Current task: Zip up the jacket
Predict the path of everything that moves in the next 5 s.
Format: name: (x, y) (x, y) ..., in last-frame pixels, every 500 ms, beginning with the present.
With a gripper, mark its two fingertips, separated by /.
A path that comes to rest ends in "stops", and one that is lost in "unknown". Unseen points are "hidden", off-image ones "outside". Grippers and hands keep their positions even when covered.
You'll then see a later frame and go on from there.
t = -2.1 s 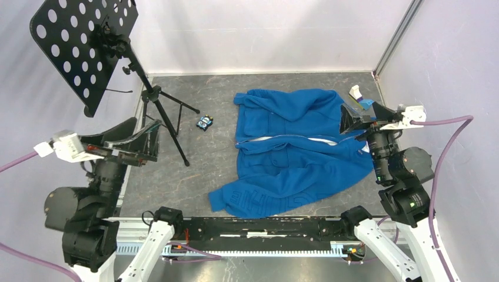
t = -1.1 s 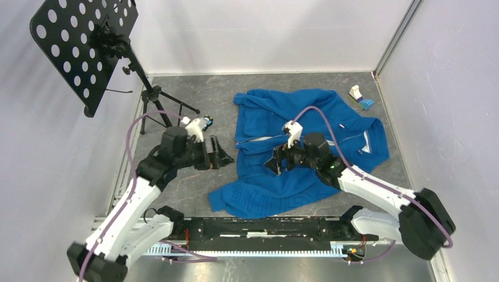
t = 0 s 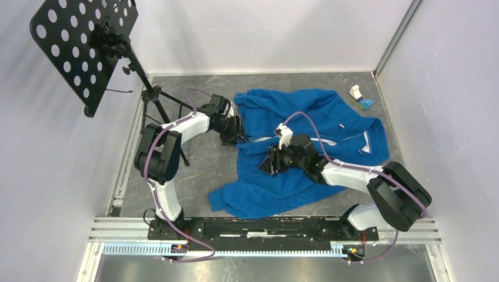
robot's left gripper: (239, 145)/(248, 142) (243, 136)/(244, 136) (245, 130)/(246, 130) (246, 130)/(247, 130) (231, 125)/(244, 123) (227, 155)/(236, 150) (246, 150)/(253, 147) (243, 154)/(250, 152) (241, 166)/(241, 166) (237, 171)/(237, 171) (238, 163)/(238, 163)
robot's right gripper: (259, 167)/(267, 163) (251, 169)/(259, 165) (246, 141)/(258, 131) (248, 140)/(255, 132) (254, 142)/(254, 142) (252, 154)/(252, 154) (252, 164)/(252, 164) (252, 164)/(252, 164) (251, 169)/(256, 161) (246, 167)/(249, 161) (252, 172)/(253, 169)

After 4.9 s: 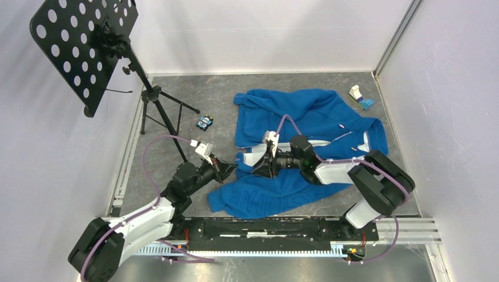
robot's left gripper: (237, 163)/(237, 163) (246, 166)/(246, 166) (248, 168)/(248, 168) (249, 164)/(249, 164) (249, 165)/(249, 165) (246, 162)/(250, 171) (250, 160)/(253, 165) (237, 144)/(243, 153) (252, 154)/(253, 161) (251, 159)/(252, 167) (249, 163)/(250, 166)
robot's right gripper: (251, 172)/(253, 168) (248, 166)/(251, 155) (250, 173)/(249, 160) (254, 174)/(252, 167) stops

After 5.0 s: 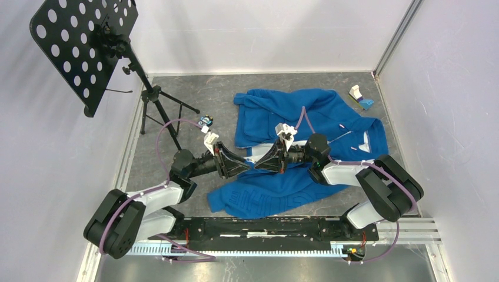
robot's left gripper: (249, 163)/(250, 166) (251, 166)/(251, 167) (243, 162)/(243, 162) (246, 159)/(246, 159) (241, 164)/(241, 164) (240, 164)/(240, 164) (240, 165)/(240, 165) (238, 163)/(238, 163) (238, 161)/(238, 161) (239, 159)/(239, 159) (240, 164)/(240, 164)
robot's right gripper: (254, 165)/(254, 165) (254, 165)/(254, 165) (253, 166)/(253, 151) (252, 164)/(250, 144) (252, 169)/(249, 149) (246, 171)/(243, 153) (242, 172)/(240, 162) (249, 182)/(247, 174) (250, 163)/(252, 153) (246, 175)/(246, 172) (253, 164)/(259, 149)

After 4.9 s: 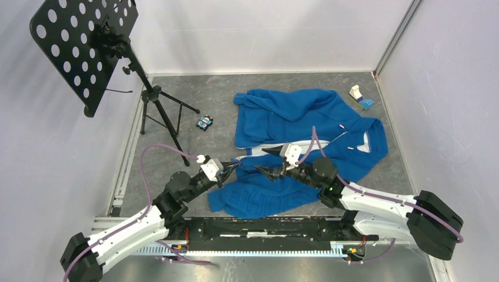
robot's left gripper: (239, 162)/(239, 162) (245, 171)/(245, 171) (244, 172)/(244, 172) (244, 172)/(244, 172) (244, 168)/(245, 172) (246, 171)/(246, 171) (243, 175)/(243, 175) (243, 179)/(243, 179) (244, 182)/(244, 182) (245, 181)/(245, 181) (247, 180)/(247, 180)
robot's right gripper: (254, 164)/(261, 149) (245, 168)/(244, 159) (246, 171)/(246, 161) (248, 172)/(247, 165) (247, 168)/(247, 168) (247, 168)/(247, 168) (249, 157)/(259, 143) (239, 138)/(246, 134) (238, 144)/(246, 139) (241, 144)/(244, 142) (241, 130)/(241, 130)

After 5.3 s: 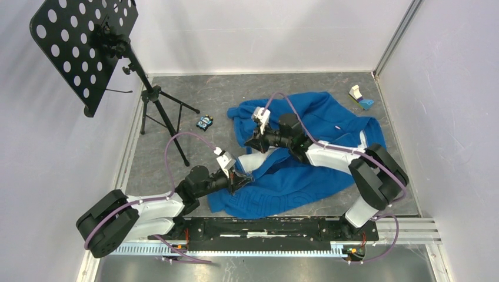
robot's left gripper: (253, 178)/(253, 178) (249, 172)/(249, 172) (251, 168)/(251, 168) (251, 171)/(251, 171) (250, 170)/(250, 170) (250, 169)/(250, 169) (251, 168)/(251, 168) (250, 165)/(250, 165) stops
robot's right gripper: (245, 143)/(245, 143) (249, 152)/(249, 152) (249, 158)/(249, 158) (250, 159)/(250, 159) (249, 159)/(249, 159) (249, 159)/(249, 159) (248, 159)/(248, 159) (246, 157)/(246, 157) (246, 154)/(246, 154) (245, 157)/(245, 157) (243, 162)/(243, 162)

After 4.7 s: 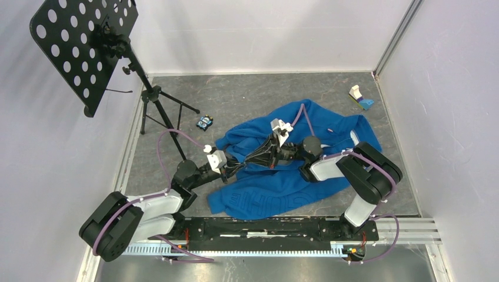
robot's left gripper: (248, 162)/(248, 162) (252, 164)/(252, 164) (248, 164)/(251, 170) (236, 157)/(243, 165) (237, 159)/(243, 161) (241, 158)/(245, 159) (237, 154)/(240, 155) (243, 156)/(244, 156) (239, 154)/(239, 154) (235, 155)/(235, 155) (234, 154)/(234, 154)
robot's right gripper: (244, 160)/(244, 160) (243, 162)/(243, 162) (244, 160)/(244, 160) (245, 159)/(245, 159) (245, 159)/(245, 159) (245, 157)/(245, 157) (245, 158)/(245, 158) (245, 158)/(245, 158) (251, 154)/(256, 143) (256, 174)/(266, 160) (251, 173)/(261, 160)

